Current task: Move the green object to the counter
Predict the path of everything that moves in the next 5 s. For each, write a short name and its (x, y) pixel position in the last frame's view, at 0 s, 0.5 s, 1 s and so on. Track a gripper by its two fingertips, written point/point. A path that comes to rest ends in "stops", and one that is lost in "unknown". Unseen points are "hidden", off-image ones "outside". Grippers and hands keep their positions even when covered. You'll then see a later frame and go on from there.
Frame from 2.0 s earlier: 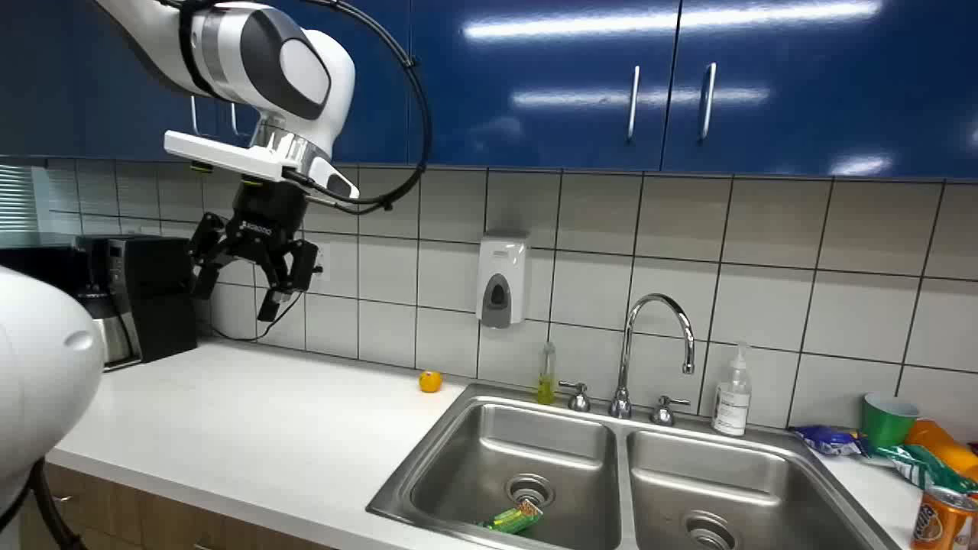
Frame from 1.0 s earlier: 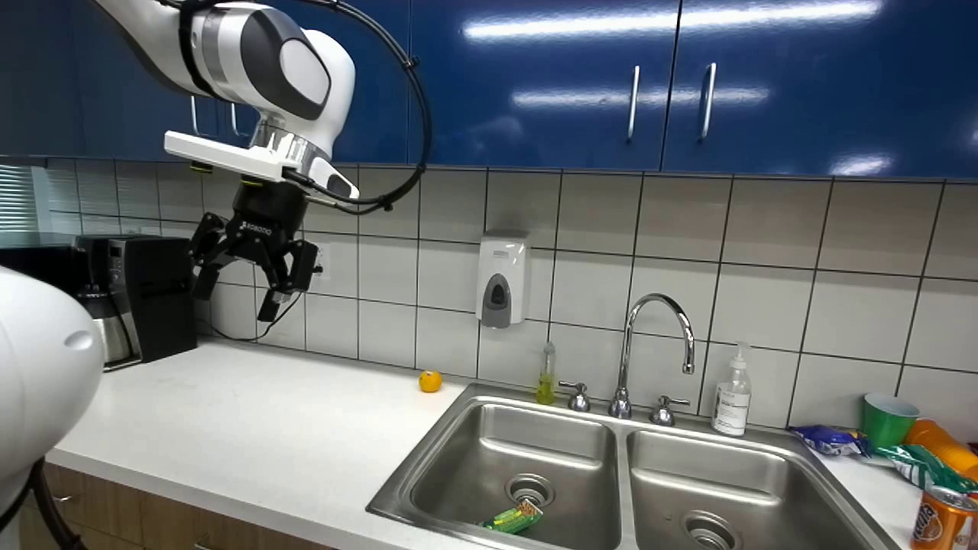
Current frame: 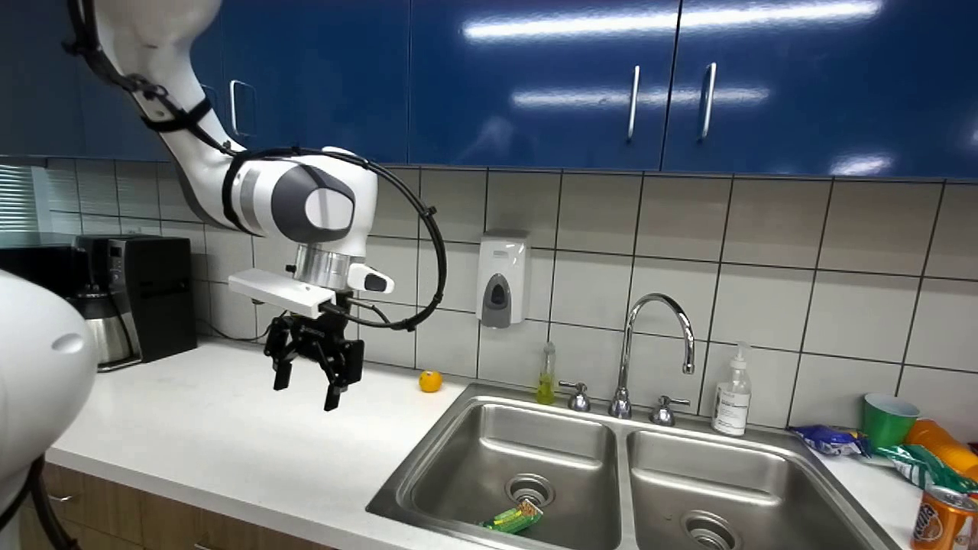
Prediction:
gripper: (330, 407)/(281, 390) (390, 425)/(349, 407) (437, 443)/(403, 423) (473, 464)/(440, 442) (484, 488)/(451, 466) (492, 500)/(459, 479) (499, 516)/(466, 494) (503, 526)/(471, 504) (504, 525)/(471, 504) (512, 524)/(479, 503) (520, 529)/(487, 507)

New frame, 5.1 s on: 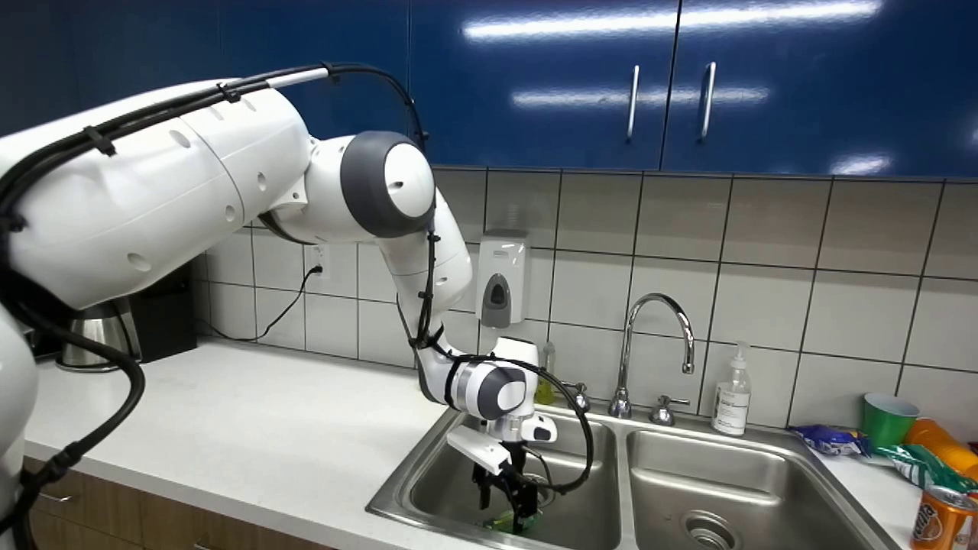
green snack bar packet: (515, 518) (515, 518) (515, 518) (515, 518) (515, 519) (514, 521) (515, 511) (518, 498) (515, 480) (504, 470) (484, 462)
gripper: (518, 532)/(485, 511) (518, 534)/(485, 512) (519, 534)/(486, 513) (520, 533)/(487, 513) (520, 531)/(490, 512) (514, 532)/(499, 522) (515, 531)/(500, 521) (521, 507)/(506, 498) (523, 485)/(507, 478) (513, 475)/(495, 469) (495, 465)/(476, 461)

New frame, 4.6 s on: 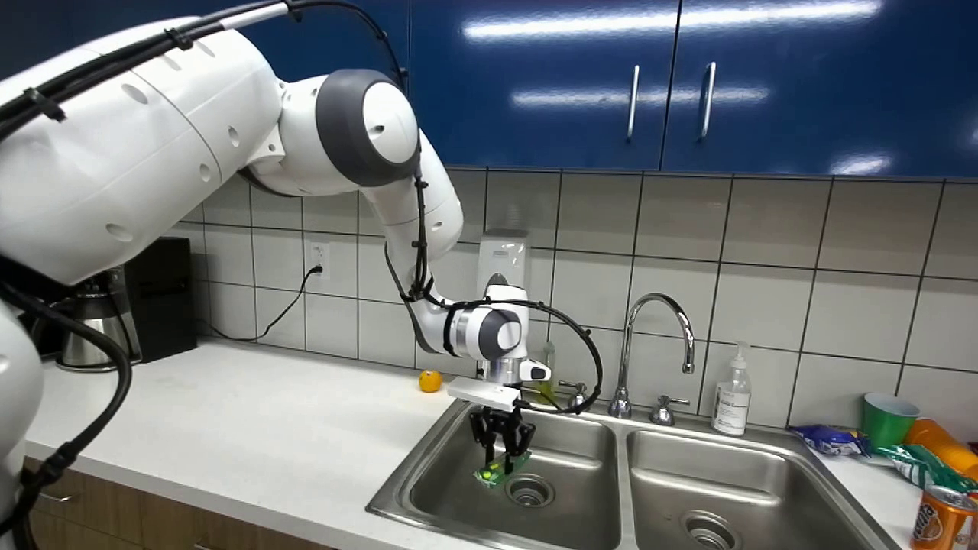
green snack bar packet: (501, 467) (479, 461) (454, 456) (426, 455) (401, 456) (375, 458) (351, 464) (335, 472) stops
gripper: (509, 473)/(491, 467) (491, 464)/(472, 460) (463, 460)/(443, 458) (437, 459)/(416, 457) (414, 459)/(392, 459) (388, 460)/(366, 461) (364, 464)/(341, 466) (348, 473)/(324, 475) (345, 478)/(321, 480) (364, 471)/(313, 474) (376, 457)/(325, 460)

